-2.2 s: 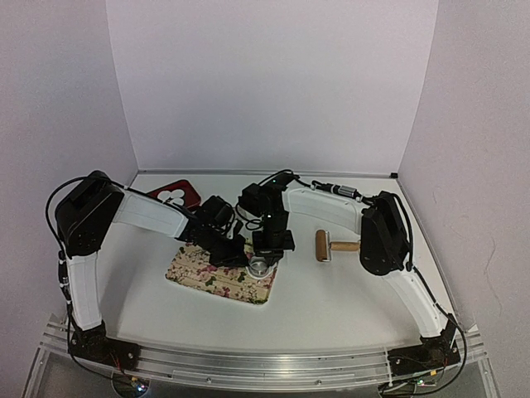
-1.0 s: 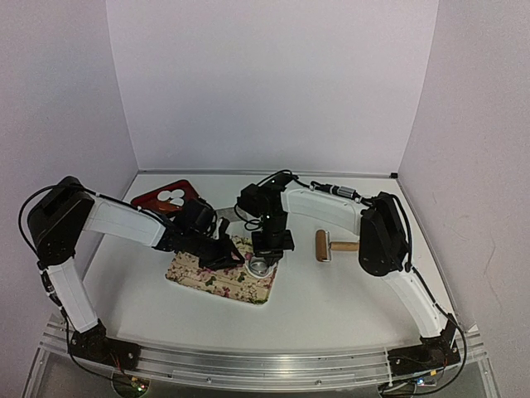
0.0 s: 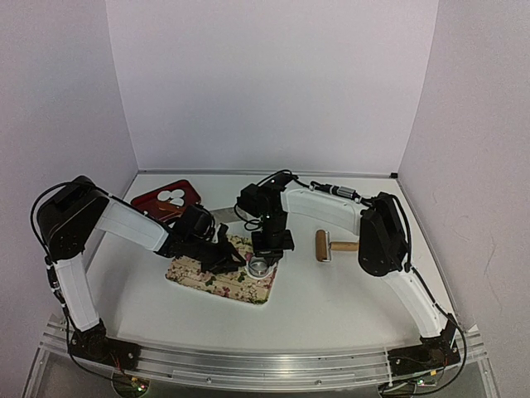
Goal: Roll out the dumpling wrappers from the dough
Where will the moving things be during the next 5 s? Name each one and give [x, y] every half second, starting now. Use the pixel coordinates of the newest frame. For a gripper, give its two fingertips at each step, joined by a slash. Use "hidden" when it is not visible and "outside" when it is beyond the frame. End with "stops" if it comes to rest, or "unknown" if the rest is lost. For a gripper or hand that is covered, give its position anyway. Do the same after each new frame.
ring of scrap dough: [259, 269] [259, 269] [259, 269] [259, 271] [259, 271] [262, 266] [264, 263] [266, 260] [267, 256] [269, 248] [259, 236]
left gripper: [238, 269]/[247, 263] [245, 267]/[250, 263] [248, 266]/[250, 263] [247, 272]/[250, 269] [246, 273]/[249, 270] [250, 263]/[253, 259] [255, 257]/[257, 254] [262, 251]/[264, 248] [268, 246]/[271, 243] [268, 235]/[269, 233] [253, 222]/[254, 219]
right gripper: [267, 265]/[272, 266] [267, 265]/[272, 266] [267, 265]/[272, 266] [267, 265]/[272, 266] [267, 265]/[272, 266] [266, 266]/[272, 267] [267, 266]/[278, 266] [276, 260]/[290, 260] [285, 253]/[302, 253] [290, 250]/[309, 250] [289, 248]/[308, 248]

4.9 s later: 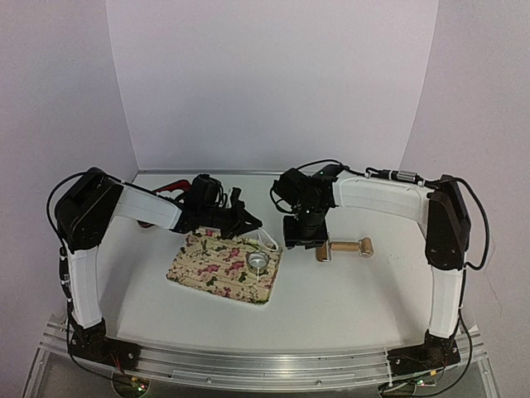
metal ring cutter: [258, 261] [258, 261] [258, 261] [258, 261] [258, 261] [256, 260] [254, 257] [250, 258] [247, 259] stops
ring of scrap dough: [267, 240] [236, 228] [211, 265] stops
round dough wrapper: [258, 264] [258, 264] [258, 264] [258, 264] [258, 264] [256, 263] [254, 259] [250, 261] [247, 262] stops
left gripper: [261, 226]/[263, 224] [230, 214]/[232, 211] [191, 256]/[202, 247] [163, 258]/[184, 247] [162, 265]/[183, 252] [161, 265]/[184, 252] [176, 262]/[196, 251] [206, 260]/[219, 251] [236, 258]/[243, 251] stops
right gripper: [289, 249]/[308, 249] [289, 246]/[308, 246] [287, 244]/[307, 245] [270, 250]/[284, 249] [261, 258]/[271, 258] [260, 259]/[266, 260] [259, 254]/[264, 255] [256, 255]/[261, 257] [252, 257]/[258, 259] stops

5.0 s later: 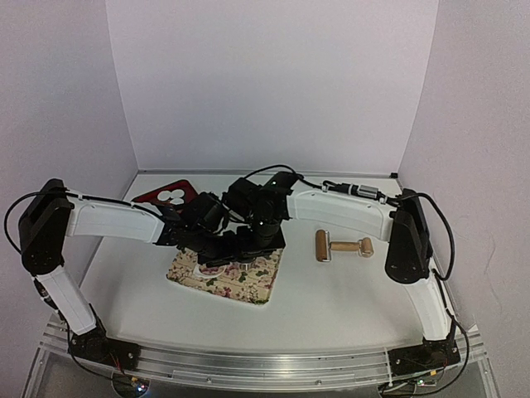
metal ring cutter: [244, 259] [248, 257] [245, 259] [245, 265] [246, 269] [245, 265] [244, 254] [244, 252] [247, 250] [259, 246] [301, 250]
round dough wrapper: [244, 261] [248, 260] [245, 262] [245, 268] [246, 272] [245, 269] [244, 259] [244, 258] [246, 260] [248, 274] [248, 274]
left gripper: [239, 259]/[245, 255] [244, 256]/[249, 253] [241, 259]/[246, 255] [237, 259]/[242, 254] [232, 259]/[237, 254] [229, 263]/[234, 258] [238, 272]/[242, 267] [245, 274]/[248, 269] [248, 278]/[250, 273] [240, 271]/[245, 266] [199, 241]/[212, 232]
right gripper: [250, 256]/[256, 258] [253, 254]/[259, 256] [251, 256]/[256, 258] [251, 262]/[256, 264] [252, 266]/[257, 268] [251, 262]/[256, 264] [250, 252]/[255, 254] [251, 251]/[256, 253] [253, 249]/[258, 251] [266, 245]/[271, 248] [308, 248]/[313, 251]

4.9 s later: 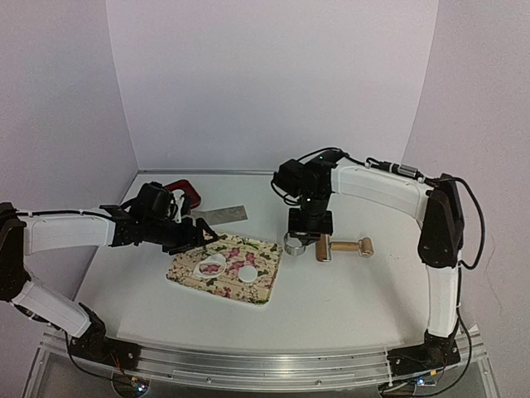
metal ring cutter: [295, 244] [327, 276] [323, 279] stops
ring of scrap dough: [210, 266] [210, 266] [210, 266] [210, 266] [210, 266] [210, 266] [210, 266] [210, 266] [210, 266] [210, 266] [208, 279]
metal spatula with wooden handle: [207, 214] [207, 214] [207, 214] [207, 214] [207, 214] [210, 214] [208, 216] [194, 222] [188, 253] [191, 260] [195, 256]
left gripper: [207, 244]/[219, 237] [167, 231]/[184, 211] [161, 230]/[180, 211] [163, 218]/[178, 204] [161, 210]/[176, 200] [164, 209]/[176, 202] [162, 208]/[173, 201] [145, 204]/[154, 197] [139, 228]/[149, 221] [149, 227]/[158, 220] [153, 223]/[161, 216]
right gripper: [301, 242]/[306, 245] [334, 274]/[339, 276] [326, 274]/[341, 277] [321, 262]/[342, 264] [318, 253]/[342, 256] [316, 247]/[340, 250] [317, 246]/[340, 247] [316, 238]/[339, 240] [277, 267]/[295, 269] [274, 271]/[283, 272] [271, 269]/[277, 270]

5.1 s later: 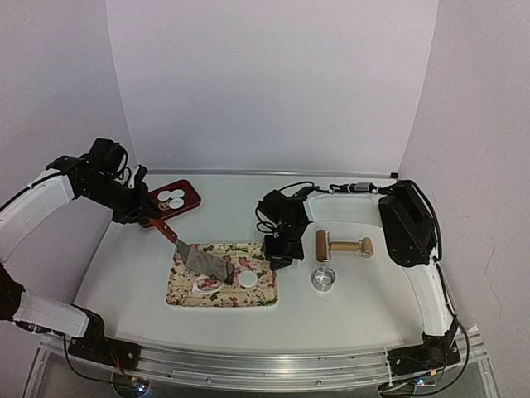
round dough wrapper: [248, 279] [250, 279] [252, 279] [255, 279] [259, 279] [263, 278] [266, 277] [267, 276] [269, 278] stops
metal spatula with wooden handle: [195, 255] [201, 258] [203, 260] [205, 260] [208, 262] [211, 263] [215, 265] [217, 267] [219, 269] stops
left gripper: [153, 222]/[161, 215] [158, 226]/[167, 219] [161, 228]/[170, 221] [163, 229]/[172, 223] [165, 233]/[173, 226] [167, 235]/[175, 228] [170, 238]/[177, 232] [172, 241]/[180, 234] [172, 242]/[181, 236] stops

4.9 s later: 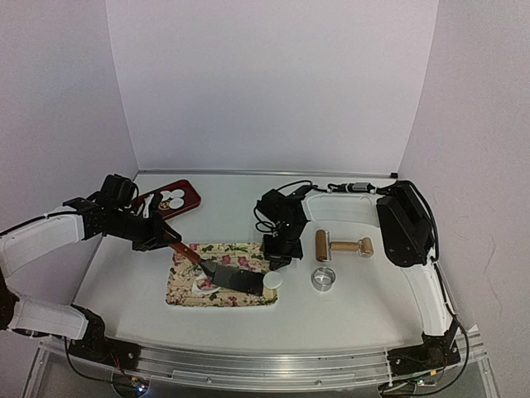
metal spatula with wooden handle: [221, 272] [222, 274] [224, 277] [225, 278] [225, 278] [225, 279] [225, 279] [225, 283] stops
left gripper: [174, 245]/[182, 238] [175, 249]/[183, 243] [174, 259]/[182, 251] [173, 264]/[181, 256] [173, 267]/[180, 259] [172, 269]/[180, 261] [171, 270]/[179, 262] stops
right gripper: [270, 269]/[275, 269] [270, 269]/[275, 269] [270, 269]/[275, 269] [270, 268]/[275, 269] [269, 268]/[274, 269] [269, 268]/[274, 269] [269, 266]/[275, 267] [269, 263]/[281, 264] [269, 262]/[287, 264] [268, 276]/[291, 279] [261, 276]/[285, 282]

